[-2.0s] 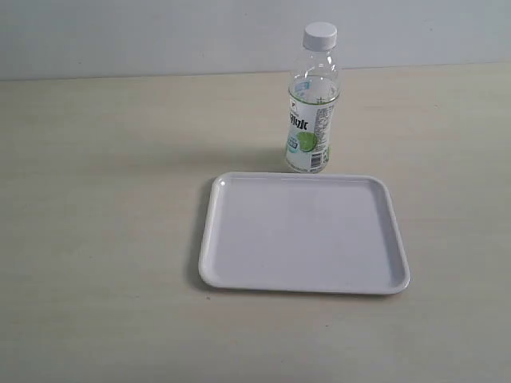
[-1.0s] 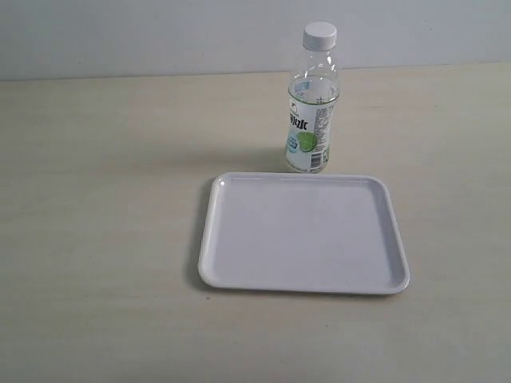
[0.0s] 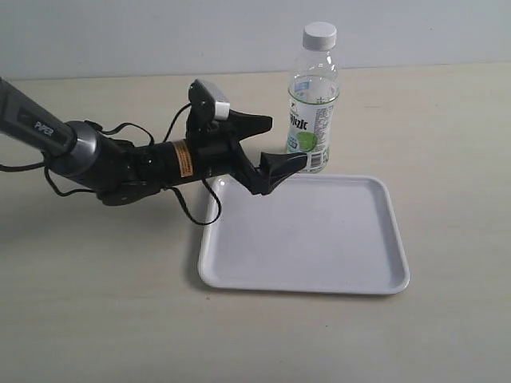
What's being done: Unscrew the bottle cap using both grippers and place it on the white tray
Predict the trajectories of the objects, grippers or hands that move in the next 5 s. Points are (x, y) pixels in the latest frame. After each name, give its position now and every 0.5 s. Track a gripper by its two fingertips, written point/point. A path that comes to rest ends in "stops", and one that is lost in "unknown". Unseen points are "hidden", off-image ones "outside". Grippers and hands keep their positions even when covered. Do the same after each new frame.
clear plastic bottle with lime label: (312, 109) (312, 109) (312, 109) (319, 113) (323, 116) (308, 112) (312, 117) (314, 118) stops
white bottle cap: (319, 36) (319, 36) (319, 36) (328, 41) (335, 45) (317, 42) (325, 51) (328, 53) (330, 56) (332, 58) (333, 60)
white rectangular tray: (303, 233) (303, 233) (303, 233) (303, 242) stops
robot's left gripper: (277, 122)/(311, 157) (296, 106)/(332, 139) (316, 110)/(353, 146) (324, 114)/(350, 138) (326, 116)/(348, 139) (313, 110)/(333, 135) (316, 112)/(335, 139) (320, 116)/(337, 145) stops
robot's right gripper: outside outside outside outside outside outside outside outside (370, 20)/(371, 20) (324, 37)/(364, 27) (303, 59)/(342, 46)

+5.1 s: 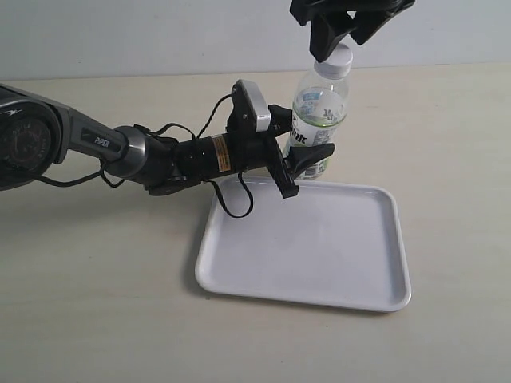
white bottle cap: (333, 60) (333, 60) (333, 60) (333, 60) (333, 60) (332, 60) (329, 59) (325, 58) (324, 57) (322, 55) (321, 53)
robot's right gripper: (311, 59)/(350, 44) (307, 66)/(345, 52) (307, 66)/(344, 53) (308, 72)/(339, 62) (309, 73)/(338, 61) (311, 75)/(335, 58) (313, 76)/(330, 53) (318, 79)/(324, 51) (316, 80)/(327, 51) (307, 79)/(339, 52) (306, 70)/(343, 45)

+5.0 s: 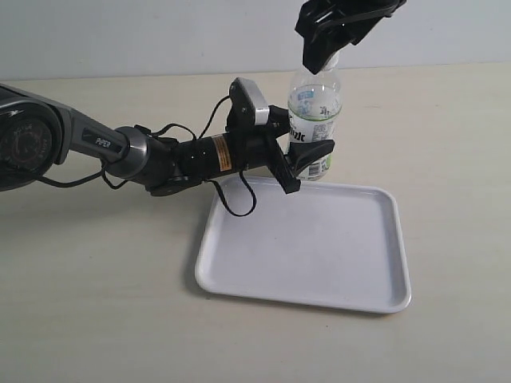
robot's right gripper: (306, 70)/(343, 45) (294, 61)/(331, 40) (289, 65)/(326, 44) (297, 73)/(332, 52) (297, 71)/(332, 50) (303, 64)/(329, 48) (305, 67)/(329, 50) (312, 74)/(324, 48) (326, 78)/(316, 47) (339, 73)/(309, 49) (344, 72)/(308, 47)

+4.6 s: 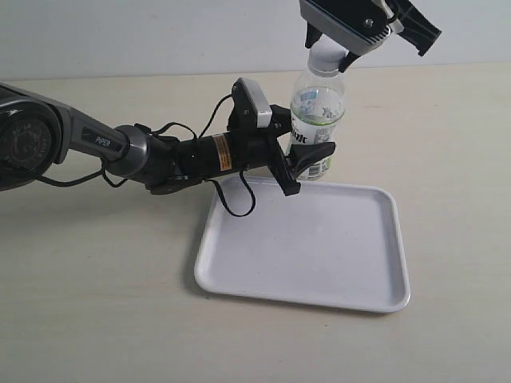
clear plastic bottle with lime label: (315, 119) (315, 118) (315, 118) (315, 118) (315, 118) (315, 118) (315, 118) (315, 119) (314, 118) (311, 116) (305, 112)
robot's left gripper: (322, 116)/(339, 145) (321, 116)/(339, 144) (321, 116)/(339, 144) (322, 117)/(339, 145) (322, 117)/(339, 145) (322, 117)/(339, 145) (322, 117)/(339, 144) (322, 117)/(339, 145) (322, 117)/(340, 146) (322, 117)/(339, 145) (307, 112)/(326, 134)
robot's right gripper: (340, 73)/(308, 49) (350, 80)/(300, 42) (316, 81)/(314, 25) (289, 61)/(342, 38) (294, 64)/(348, 42) (300, 70)/(338, 53) (304, 69)/(332, 55) (318, 81)/(318, 51) (331, 79)/(310, 49) (336, 59)/(308, 33) (387, 61)/(415, 38)

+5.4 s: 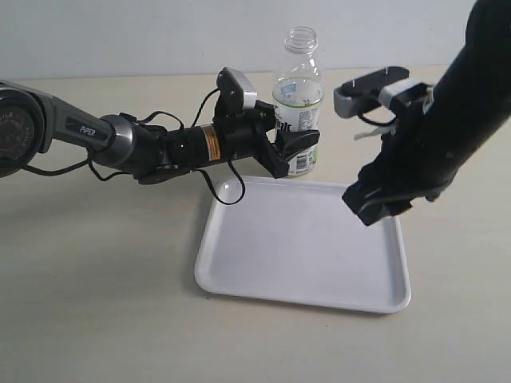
robot's left gripper: (304, 111)/(323, 133) (305, 111)/(323, 133) (305, 112)/(323, 134) (305, 112)/(323, 134) (305, 112)/(323, 134) (305, 112)/(323, 134) (305, 112)/(323, 134) (300, 101)/(324, 130) (278, 120)/(291, 156) (271, 118)/(273, 122) (250, 93)/(251, 93)
robot's right gripper: (354, 221)/(381, 206) (346, 247)/(375, 236) (342, 267)/(371, 257) (340, 260)/(368, 250) (339, 258)/(367, 248) (326, 253)/(372, 238) (324, 187)/(374, 174) (325, 174)/(377, 162) (330, 156)/(380, 146) (382, 108)/(383, 108) (371, 135)/(372, 135)

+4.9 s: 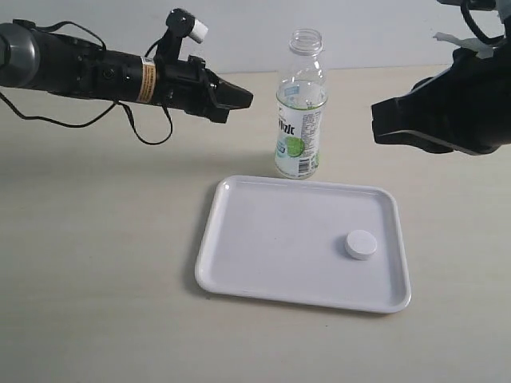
robot's left gripper: (257, 99)/(257, 100) (222, 66)/(222, 66) (138, 34)/(139, 34) (2, 29)/(3, 29) outside outside outside outside outside stops
robot's right gripper: (371, 135)/(372, 135) (371, 135)/(371, 135) (371, 134)/(371, 134) (371, 130)/(372, 130) (371, 130)/(372, 130) (371, 130)/(372, 130) (371, 130)/(372, 130) (371, 130)/(371, 130) (371, 130)/(371, 130) (371, 124)/(372, 124) (373, 119)/(373, 119)

